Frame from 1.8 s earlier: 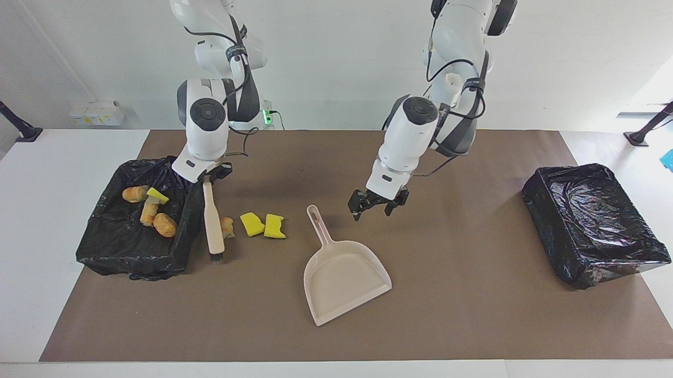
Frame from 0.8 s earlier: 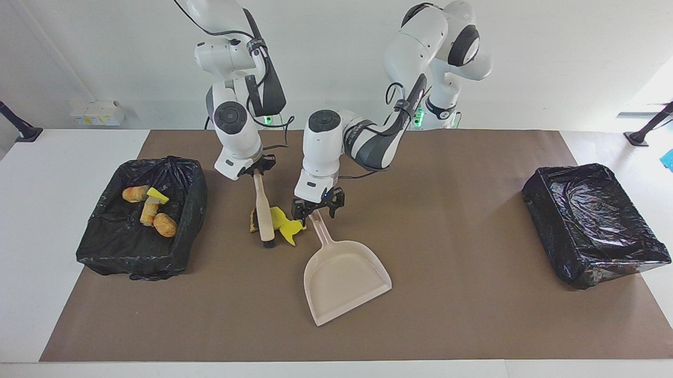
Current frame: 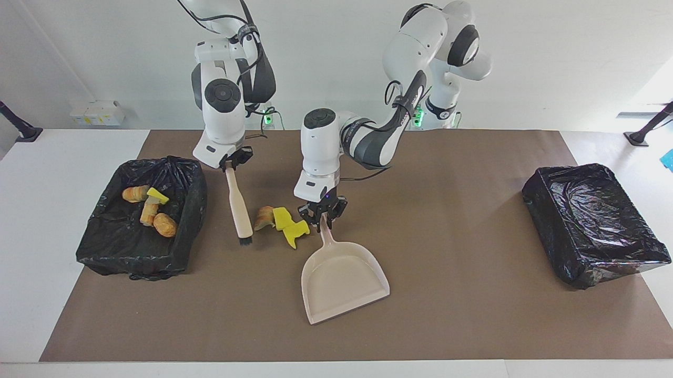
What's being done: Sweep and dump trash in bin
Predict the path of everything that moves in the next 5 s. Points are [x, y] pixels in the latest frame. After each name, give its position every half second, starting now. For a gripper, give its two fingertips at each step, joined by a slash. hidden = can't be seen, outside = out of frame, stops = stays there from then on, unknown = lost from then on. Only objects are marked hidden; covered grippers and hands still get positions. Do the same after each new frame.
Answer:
beige hand brush: [238, 205] [248, 206] [251, 205] [252, 205] [267, 204] [296, 200] [316, 196] [335, 191] [353, 185] [334, 187] [324, 209]
beige dustpan: [342, 274] [341, 275] [346, 281] [365, 285] [400, 279] [400, 242] [396, 220] [391, 216] [386, 215] [378, 211] [380, 211]
yellow sponge piece: [282, 217] [282, 217] [283, 217] [284, 216] [293, 214] [319, 215] [336, 216] [359, 219] [375, 221] stops
notched yellow sponge piece: [296, 232] [296, 232] [296, 232] [296, 232] [299, 232] [316, 234] [328, 235] [341, 233] [352, 233] [343, 229] [342, 234]
small croissant: [264, 217] [266, 216] [267, 216] [267, 215] [278, 212] [305, 208] [323, 205] [341, 202] [350, 198] [332, 198] [328, 194]
robot's left gripper: [318, 232]/[328, 229] [315, 234]/[328, 230] [326, 239]/[336, 236] [377, 231]/[388, 231] [435, 224]/[446, 229] [453, 213]/[459, 222] [435, 200]/[437, 209] [431, 201]/[433, 210] [420, 199]/[422, 208] stops
robot's right gripper: [226, 170]/[234, 169] [234, 173]/[242, 172] [241, 172]/[248, 171] [244, 172]/[252, 171] [269, 169]/[276, 168] [299, 164]/[307, 164] [327, 165]/[334, 165] [353, 154]/[360, 154] [338, 146]/[345, 145] [299, 172]/[306, 170] [307, 178]/[314, 176]

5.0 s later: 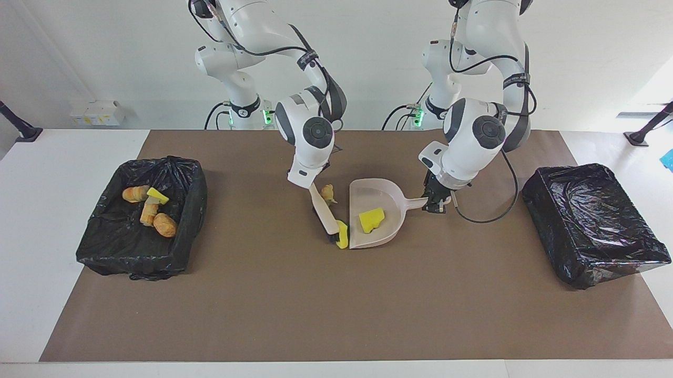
beige hand brush: [324, 210] [354, 199] [355, 187] [322, 185] [332, 185] [348, 183] [361, 175] [319, 190] [321, 200] [344, 198] [365, 187]
beige dustpan: [381, 211] [381, 212] [382, 214] [384, 214] [384, 214] [385, 215] [398, 218] [405, 219] [403, 220] stops
yellow sponge piece: [371, 218] [385, 219] [385, 217] [387, 217] [387, 217] [388, 217] [401, 221] [410, 223] [408, 223] stops
notched yellow sponge piece: [342, 234] [371, 234] [368, 221] [335, 216] [339, 216] [342, 215] [350, 221] [351, 222] [352, 221] [362, 220] [379, 218]
small croissant: [328, 194] [349, 195] [349, 196] [352, 195] [354, 195] [366, 198] [378, 203] stops
robot's left gripper: [424, 201]/[426, 210] [423, 203]/[425, 212] [424, 205]/[426, 213] [427, 206]/[429, 214] [427, 206]/[429, 214] [429, 206]/[431, 214] [443, 208]/[445, 216] [449, 208]/[452, 217] [446, 207]/[448, 216] [444, 207]/[447, 215] [437, 206]/[440, 214]
robot's right gripper: [308, 178]/[315, 176] [343, 168]/[350, 166] [345, 153]/[353, 150] [311, 152]/[318, 150] [325, 153]/[332, 151] [352, 146]/[359, 144] [365, 135]/[372, 133] [313, 156]/[321, 155] [317, 170]/[324, 169] [355, 160]/[362, 159] [366, 147]/[373, 145]

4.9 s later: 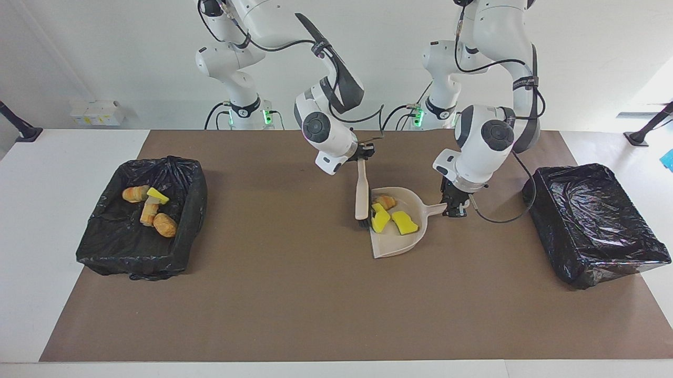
beige hand brush: [362, 192] [374, 171] [338, 151] [339, 154] stops
beige dustpan: [400, 220] [395, 216] [420, 223] [465, 220] [523, 211] [562, 203] [606, 195] [639, 197] [651, 191] [660, 186] [664, 183]
yellow sponge piece: [405, 223] [401, 220] [428, 228] [472, 225] [531, 213] [570, 203] [613, 195] [636, 203] [621, 209] [612, 210] [615, 207]
notched yellow sponge piece: [380, 218] [379, 216] [405, 221] [448, 217] [505, 210] [545, 202] [582, 199] [602, 216] [609, 224] [613, 229] [613, 229]
small croissant: [384, 203] [378, 199] [401, 205] [442, 201] [496, 193] [533, 186] [570, 182] [573, 208] [569, 210] stops
robot's left gripper: [437, 206]/[440, 214] [440, 207]/[442, 216] [464, 215]/[467, 224] [512, 212]/[517, 221] [571, 193]/[577, 203] [627, 174]/[634, 182] outside outside outside outside outside
robot's right gripper: [364, 153]/[371, 152] [368, 124]/[376, 122] [331, 109]/[339, 108] [335, 122]/[342, 121] [337, 131]/[343, 130] [337, 134]/[344, 134] [334, 138]/[355, 136] [322, 157]/[349, 156] [277, 177]/[307, 179] [208, 172]/[242, 175] [150, 132]/[186, 135]

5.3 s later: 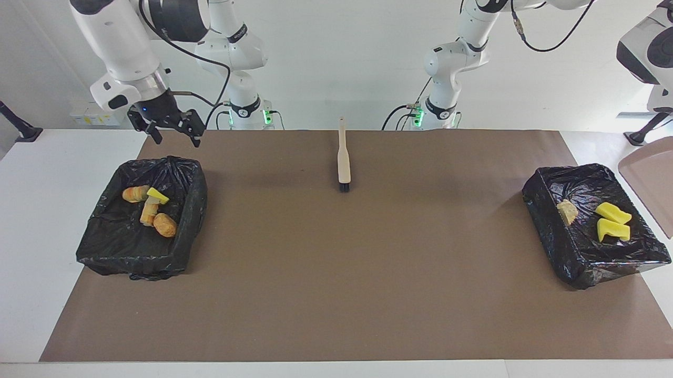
beige dustpan: [666, 183] [618, 186] [490, 203] [424, 214] [396, 230] [368, 247] [346, 259] stops
robot's left gripper: outside [618, 149]/[628, 157] [521, 152]/[531, 159] [436, 166]/[447, 170] [377, 199]/[388, 201] [350, 215]/[360, 216] [366, 220]/[397, 221] [452, 227]/[487, 228] [511, 204]/[547, 206] [519, 159]/[556, 159] [513, 151]/[549, 151]
robot's right gripper: [139, 122]/[175, 125] [139, 122]/[175, 125] [138, 124]/[175, 127] [133, 129]/[170, 133] [129, 130]/[167, 134] [128, 131]/[165, 135] [125, 133]/[163, 137] [121, 133]/[159, 137] [124, 133]/[161, 137] [128, 131]/[166, 135] [134, 130]/[172, 134]

